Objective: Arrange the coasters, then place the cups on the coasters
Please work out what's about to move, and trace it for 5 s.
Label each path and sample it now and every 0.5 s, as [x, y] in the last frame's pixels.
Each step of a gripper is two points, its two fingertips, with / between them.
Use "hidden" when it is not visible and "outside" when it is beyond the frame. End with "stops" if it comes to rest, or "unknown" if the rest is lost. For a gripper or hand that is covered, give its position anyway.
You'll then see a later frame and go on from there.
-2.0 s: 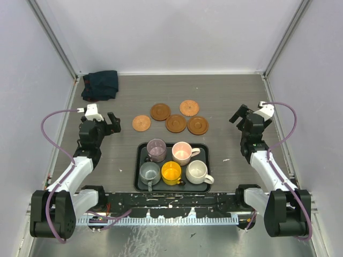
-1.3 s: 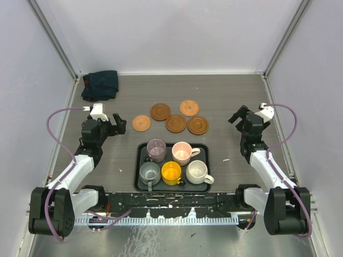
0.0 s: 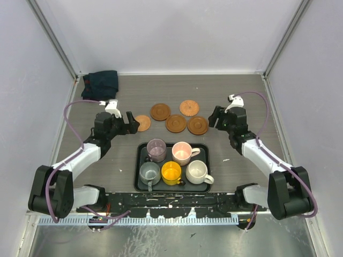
light orange woven coaster: [141, 123] [141, 123] [141, 123] [139, 121] [136, 118] [135, 115] [134, 113] stops
brown wooden coaster: [160, 112] [160, 112] [160, 112] [160, 112] [160, 112] [160, 112] [160, 112] [160, 112] [160, 112] [156, 111] [153, 110]
brown wooden coaster: [176, 123] [176, 123] [176, 123] [176, 123] [176, 123] [176, 123] [176, 123] [176, 123] [176, 124] [174, 120] [173, 114]
brown wooden coaster: [198, 125] [198, 125] [198, 125] [202, 122] [208, 118] [215, 114] [222, 110] stops
robot's left gripper: [123, 123]/[139, 123] [132, 128]/[133, 128] [140, 126]/[141, 126] [142, 123]/[144, 123] [136, 117]/[147, 115] [134, 109]/[146, 107] [135, 105]/[147, 103] [153, 102]/[163, 102] [162, 112]/[171, 112] [158, 113]/[168, 111] [150, 111]/[160, 108]
robot's right gripper: [209, 118]/[221, 119] [201, 121]/[205, 121] [198, 122]/[198, 122] [198, 121]/[198, 121] [213, 116]/[213, 116] [223, 109]/[223, 109] [219, 102]/[219, 102] [187, 107]/[187, 107] [175, 119]/[175, 119] [173, 120]/[173, 120] [169, 109]/[169, 109]

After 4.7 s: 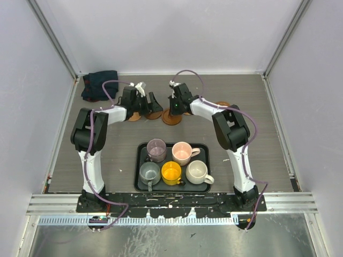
brown wooden coaster: [172, 116] [174, 113] [175, 109] [177, 106] stops
light orange woven coaster: [189, 107] [192, 107] [194, 106] [197, 105] [197, 105] [197, 105] stops
robot's left gripper: [152, 112]/[162, 109] [150, 111]/[160, 108] [153, 108]/[163, 105] [155, 107]/[165, 104] [155, 106]/[165, 103] [156, 105]/[167, 102] [157, 105]/[167, 102] [151, 106]/[163, 103] [138, 105]/[151, 102] [130, 114]/[144, 111] [127, 116]/[140, 112]
robot's right gripper: [170, 114]/[170, 114] [173, 107]/[173, 107] [177, 105]/[177, 105] [189, 100]/[189, 100] [192, 99]/[192, 99] [198, 104]/[198, 104] [201, 104]/[201, 104] [200, 105]/[200, 105] [206, 98]/[206, 98] [217, 109]/[217, 109] [226, 108]/[226, 108]

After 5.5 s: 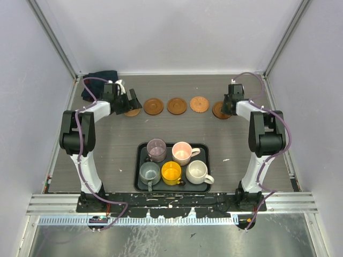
robot's left gripper: [128, 111]/[141, 107] [129, 108]/[142, 104] [129, 108]/[142, 104] [129, 109]/[142, 104] [127, 103]/[140, 98] [127, 112]/[140, 107] [123, 111]/[137, 106] stops
robot's right gripper: [224, 112]/[224, 112] [223, 109]/[223, 109] [224, 105]/[224, 105] [224, 105]/[224, 105] [222, 95]/[222, 95] [204, 103]/[204, 103] [200, 102]/[200, 103] [199, 105]/[199, 105] [199, 106]/[199, 106] [199, 105]/[199, 105] [197, 92]/[200, 92]

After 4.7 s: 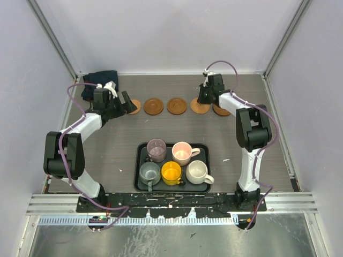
pink mug: [183, 153] [183, 153] [183, 153] [183, 153] [181, 153] [179, 152] [177, 152] [173, 153] [171, 154] stops
robot's left gripper: [122, 113]/[136, 107] [120, 110]/[134, 105] [132, 125]/[147, 124] [132, 137]/[147, 139] [132, 144]/[147, 145] [133, 145]/[148, 145] [133, 146]/[148, 146] stops
robot's right gripper: [198, 101]/[198, 101] [199, 91]/[204, 91] [194, 118]/[201, 117] [199, 143]/[207, 140] [199, 151]/[208, 147] [193, 154]/[201, 149] [187, 153]/[195, 148] [184, 160]/[191, 154] [184, 162]/[191, 157] [182, 161]/[188, 156] [180, 163]/[183, 160]

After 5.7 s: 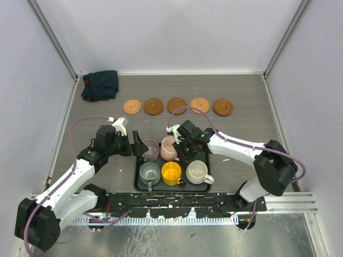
pink mug: [170, 148] [173, 147] [173, 148] [173, 150] [173, 150] [172, 149] [172, 149] [183, 137] [202, 114] [221, 93] [224, 95]
robot's left gripper: [133, 148]/[148, 148] [134, 148]/[148, 148] [134, 149]/[148, 148] [134, 149]/[148, 149] [133, 149]/[148, 149] [133, 149]/[147, 149] [133, 150]/[147, 150] [133, 149]/[147, 149] [134, 146]/[148, 146] [134, 142]/[148, 142] [135, 141]/[149, 141]
robot's right gripper: [181, 161]/[183, 159] [184, 153]/[186, 151] [184, 158]/[186, 157] [183, 163]/[188, 159] [181, 161]/[186, 157] [179, 159]/[183, 156] [179, 158]/[181, 156] [183, 153]/[185, 152] [195, 126]/[197, 125] [221, 103]/[224, 103] [224, 105]/[227, 105]

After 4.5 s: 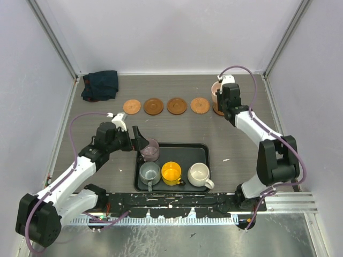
pink mug: [220, 93] [224, 95] [224, 98] [225, 99] stops
robot's right gripper: [221, 103]/[223, 103] [224, 105]/[227, 105] [224, 107]/[227, 107] [225, 108]/[227, 108] [224, 110]/[227, 110] [223, 108]/[228, 108] [222, 106]/[232, 107] [217, 104]/[233, 104] [198, 144]/[212, 141] [201, 158]/[212, 157] [198, 168]/[207, 166]

